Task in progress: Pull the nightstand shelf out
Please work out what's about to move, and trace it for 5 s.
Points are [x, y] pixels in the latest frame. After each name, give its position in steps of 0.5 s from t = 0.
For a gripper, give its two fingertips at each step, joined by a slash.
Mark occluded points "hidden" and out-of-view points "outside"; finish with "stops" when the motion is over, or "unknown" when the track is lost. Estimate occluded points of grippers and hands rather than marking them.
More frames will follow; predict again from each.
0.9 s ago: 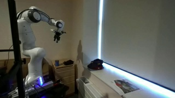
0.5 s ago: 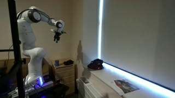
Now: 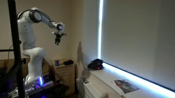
gripper: [58, 45]/[56, 44] [61, 58]/[60, 57] [61, 60]/[60, 59] [63, 66]/[63, 64] [62, 71]/[63, 69] [64, 70]/[64, 67] [62, 71]/[62, 68] [60, 69]/[60, 66] [60, 70]/[60, 66] [62, 72]/[61, 69] [63, 71]/[62, 67]

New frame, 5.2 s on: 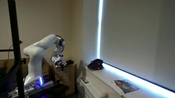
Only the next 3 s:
wooden pull-out shelf: [63, 64] [63, 64] [63, 64] [64, 66] [65, 67] [67, 70] [68, 71]
gripper: [63, 71]/[63, 67] [62, 71]/[62, 68] [62, 71]/[61, 68] [62, 71]/[61, 68] [64, 73]/[64, 70] [66, 76]/[66, 73] unknown

